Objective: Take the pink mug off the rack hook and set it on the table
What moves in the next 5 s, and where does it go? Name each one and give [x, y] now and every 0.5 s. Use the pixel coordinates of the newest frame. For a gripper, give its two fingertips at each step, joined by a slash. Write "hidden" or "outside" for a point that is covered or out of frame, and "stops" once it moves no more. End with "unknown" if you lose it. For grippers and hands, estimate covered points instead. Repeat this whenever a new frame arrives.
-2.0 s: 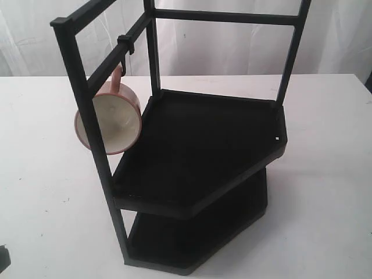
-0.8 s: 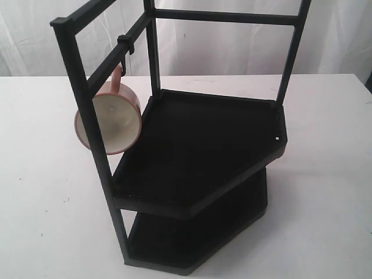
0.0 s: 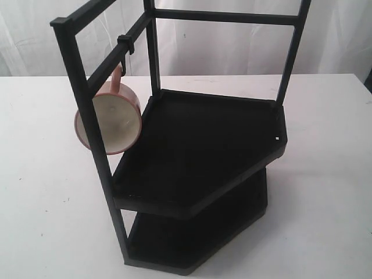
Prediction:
pink mug: [109, 116] [109, 116] [109, 116] [109, 116] [109, 115] [108, 113] [107, 113] [107, 113] [109, 113] [110, 110] [110, 107]
robot's left gripper: outside outside [23, 106]/[75, 116] [50, 115]/[98, 117] [73, 110]/[104, 112] [74, 98]/[105, 100] [81, 100]/[117, 102] [86, 102]/[121, 104] [87, 99]/[122, 103] [91, 99]/[126, 103] [94, 94]/[121, 98]

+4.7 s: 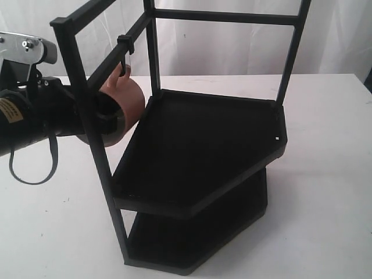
pink mug: [109, 109] [111, 106] [112, 105] [110, 102] [105, 102] [97, 105] [87, 115] [90, 127] [90, 141] [89, 156] [88, 169]
robot's left gripper: [90, 95]/[126, 99] [101, 95]/[112, 96] [101, 94]/[112, 95] [100, 89]/[112, 91] [86, 84]/[98, 86] [80, 84]/[92, 87] [74, 102]/[85, 104] [78, 116]/[89, 118] [82, 130]/[93, 132] [85, 150]/[96, 152] [86, 160]/[96, 162]

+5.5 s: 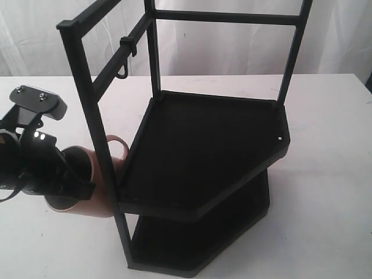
pink mug: [87, 180] [87, 189] [74, 204] [57, 221] [51, 235] [55, 243] [56, 245] stops
robot's left gripper: [86, 172]/[97, 175] [86, 181]/[96, 184] [85, 198]/[95, 202] [32, 218]/[44, 223] [36, 228]/[48, 233] [41, 237]/[52, 242] [42, 243]/[53, 247] [42, 243]/[53, 247] [42, 243]/[53, 247] [34, 241]/[59, 251] [30, 231]/[55, 240]

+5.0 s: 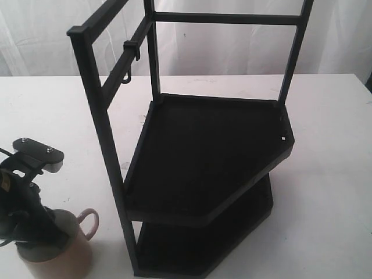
robot's left gripper: [30, 231]/[55, 240] [24, 217]/[50, 226] [15, 202]/[40, 210] [31, 178]/[34, 179] [13, 185]/[15, 185] [2, 178]/[4, 179] outside outside outside stops

